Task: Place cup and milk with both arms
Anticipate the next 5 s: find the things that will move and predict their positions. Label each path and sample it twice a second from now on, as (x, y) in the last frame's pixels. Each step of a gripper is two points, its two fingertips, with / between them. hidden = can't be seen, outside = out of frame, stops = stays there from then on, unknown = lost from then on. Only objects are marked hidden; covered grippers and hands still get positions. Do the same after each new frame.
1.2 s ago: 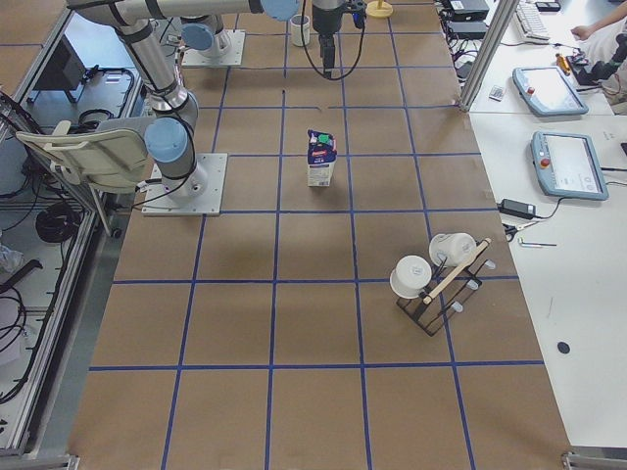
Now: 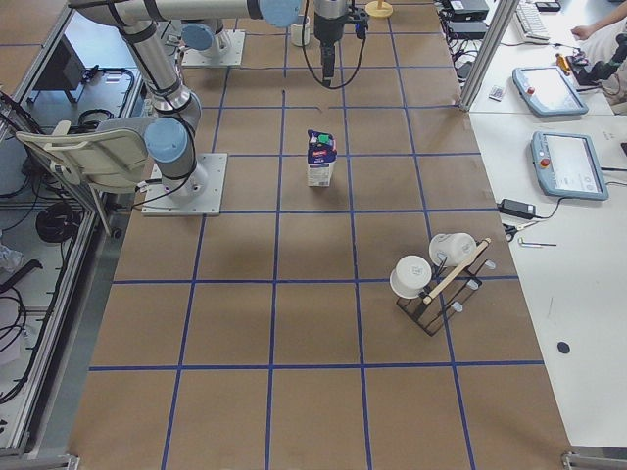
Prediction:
left gripper: outside outside outside outside outside outside outside (299, 24)/(299, 20) (305, 27)/(305, 23) (314, 38)/(314, 34) (324, 50)/(324, 46)
right gripper: (327, 86)/(327, 77) (328, 87)/(328, 78) (329, 88)/(329, 79) (330, 89)/(330, 80) (335, 100)/(335, 91) (340, 110)/(340, 101) (341, 125)/(342, 115) (338, 142)/(339, 133) (331, 148)/(332, 138) (328, 149)/(329, 140) (325, 151)/(326, 141)

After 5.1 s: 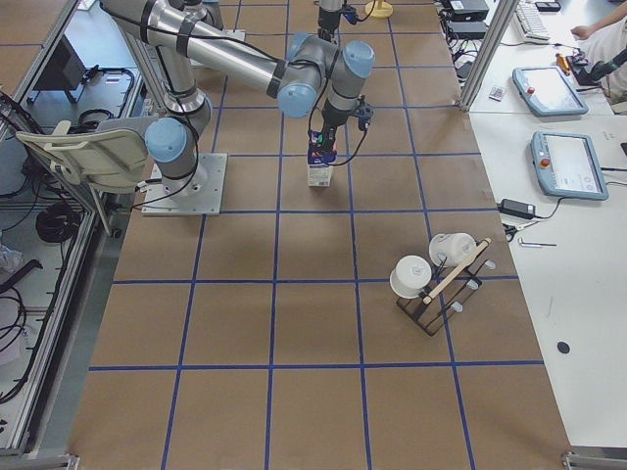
blue and white milk carton: (321, 159) (324, 159) (328, 158) (340, 145) (347, 128) (345, 114) (341, 107) stops
left gripper: (325, 51)/(325, 47) (329, 70)/(329, 66) (331, 86)/(331, 82) (331, 84)/(331, 80) (331, 80)/(331, 75) outside outside outside outside outside outside
right gripper: (324, 151)/(325, 141) (327, 147)/(328, 140) (331, 143)/(332, 137) (342, 128)/(343, 122) (350, 112)/(350, 106) (347, 97)/(347, 91) (343, 91)/(344, 85) (343, 89)/(344, 83) stops

